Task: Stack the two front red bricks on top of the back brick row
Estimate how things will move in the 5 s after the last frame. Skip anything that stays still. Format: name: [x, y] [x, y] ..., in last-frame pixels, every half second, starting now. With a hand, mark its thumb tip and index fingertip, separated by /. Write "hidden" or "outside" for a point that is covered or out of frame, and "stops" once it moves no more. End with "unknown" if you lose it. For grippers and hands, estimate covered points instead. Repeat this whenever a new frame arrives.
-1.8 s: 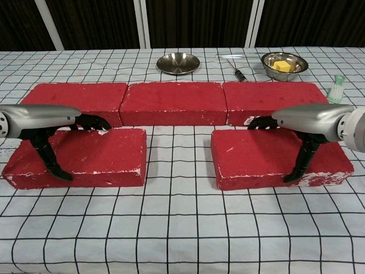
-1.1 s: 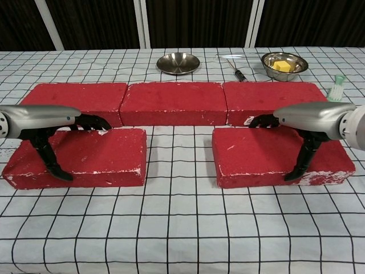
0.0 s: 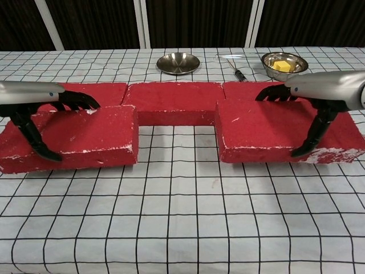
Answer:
red brick: [67, 139] [58, 94] [75, 64] [84, 71] [97, 79] [106, 82] [113, 85] [118, 87] stops
red brick with worn white corner: [289, 131] [299, 87] [266, 68] [252, 72] [240, 77] [236, 80] [234, 82] [236, 82] [237, 84] [235, 86] [231, 85]
left robot hand: [60, 159]/[99, 107] [54, 113]/[92, 63] [71, 78]/[101, 38] [80, 85]/[110, 46] [93, 91]/[122, 55] [102, 94]/[131, 58] [109, 96]/[138, 62] [114, 98]/[143, 65] stops
right robot hand: [292, 155]/[256, 100] [303, 110]/[269, 54] [266, 84]/[249, 42] [252, 86]/[231, 48] [240, 90]/[216, 56] [236, 93]/[213, 58] [234, 95]/[211, 61] [236, 95]/[213, 61] [237, 98]/[215, 63] [235, 98]/[213, 64] [231, 98]/[210, 63]

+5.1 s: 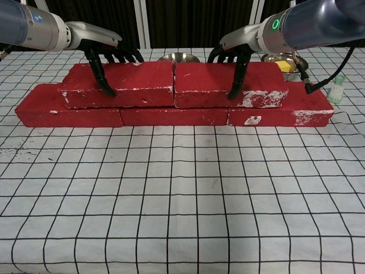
left robot hand: [114, 95]/[143, 62] [113, 96]/[143, 63] [115, 96]/[143, 63] [115, 96]/[143, 63] [114, 96]/[143, 64] [111, 97]/[142, 64] [110, 97]/[140, 64] [110, 97]/[140, 62] [109, 93]/[140, 59] [108, 81]/[141, 43] [85, 55]/[117, 12]

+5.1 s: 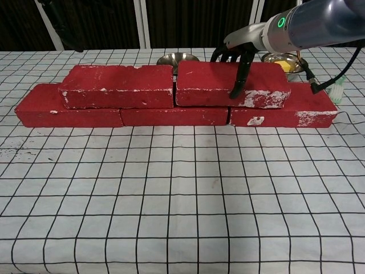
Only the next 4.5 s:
left robot hand: [82, 51]/[113, 7] [78, 55]/[109, 15] [78, 57]/[108, 20] [77, 56]/[107, 18] [75, 56]/[106, 18] [76, 56]/[106, 18] [74, 56]/[105, 17] [72, 54]/[102, 14] [49, 51]/[73, 5] outside
right robot hand: [231, 97]/[212, 62] [229, 100]/[208, 64] [229, 100]/[208, 64] [229, 101]/[208, 66] [230, 101]/[209, 64] [229, 99]/[208, 61] [230, 98]/[209, 61] [234, 86]/[221, 51] [345, 26]/[350, 4] outside

